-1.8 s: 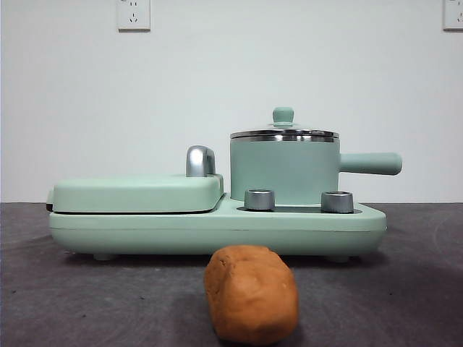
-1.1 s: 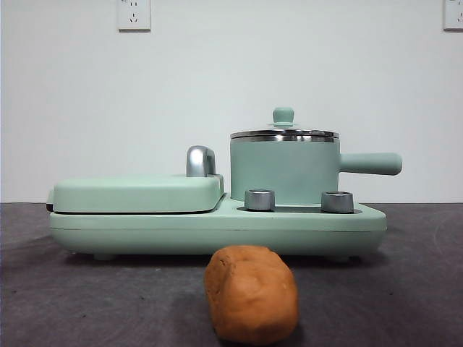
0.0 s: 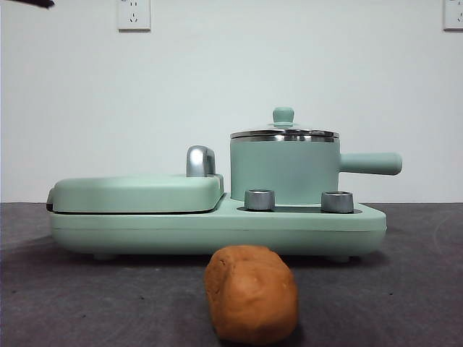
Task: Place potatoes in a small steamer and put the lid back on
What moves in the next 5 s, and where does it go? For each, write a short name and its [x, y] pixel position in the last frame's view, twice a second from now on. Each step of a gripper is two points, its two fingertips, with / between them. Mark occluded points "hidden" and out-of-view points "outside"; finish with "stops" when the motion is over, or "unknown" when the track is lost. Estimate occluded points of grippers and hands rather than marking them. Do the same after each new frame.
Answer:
glass lid with green knob: [284, 127] [284, 127] [284, 127] [284, 127] [284, 127] [284, 127] [284, 127] [285, 127] [271, 101] [248, 68] [195, 37]
left gripper: [54, 5]/[76, 0] [95, 21]/[125, 0] [177, 34]/[213, 1] [240, 61]/[281, 28] [260, 95]/[305, 79] [265, 109]/[309, 99] [269, 121]/[309, 116] [274, 122]/[299, 119] [261, 91]/[284, 89] [239, 53]/[261, 52] [184, 19]/[209, 19]
right gripper: outside outside outside outside outside outside outside outside outside [357, 4]/[409, 67] [254, 138]/[335, 181]

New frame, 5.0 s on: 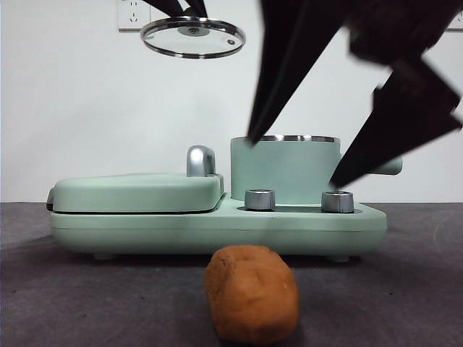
orange-brown potato: [251, 294] [251, 294] [250, 291] [238, 212] [263, 147] [285, 112] [292, 145] hidden hidden hidden hidden
glass lid with green knob: [192, 35] [186, 38] [186, 38] [186, 38] [186, 39] [185, 39] [185, 39] [185, 40] [192, 39] [216, 33] [253, 39]
left gripper: [182, 17]/[207, 18] [176, 20]/[200, 21] [176, 20]/[200, 21] [176, 20]/[200, 21] [175, 20]/[200, 21] [175, 20]/[200, 21] [175, 20]/[200, 21] [176, 21]/[200, 22] [182, 19]/[207, 20] [204, 11]/[230, 11] [240, 16]/[267, 15]
right gripper: [250, 144]/[332, 186] [188, 239]/[282, 261] [205, 303]/[294, 298] [203, 224]/[280, 201] [239, 156]/[294, 143] [268, 118]/[305, 111] [272, 150]/[304, 144] [271, 140]/[306, 138] [296, 86]/[333, 96] outside outside

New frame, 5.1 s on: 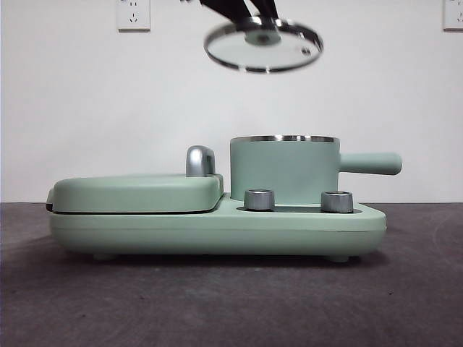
glass lid with green knob: [263, 43] [281, 81] [284, 107] [279, 118] [285, 125] stops
left gripper: [250, 20]/[278, 19] [269, 64]/[295, 64] [272, 93]/[297, 93] [268, 106]/[293, 106] [274, 119]/[297, 118] [277, 120]/[300, 119] [270, 118]/[307, 113] [233, 49]/[273, 21] outside outside outside

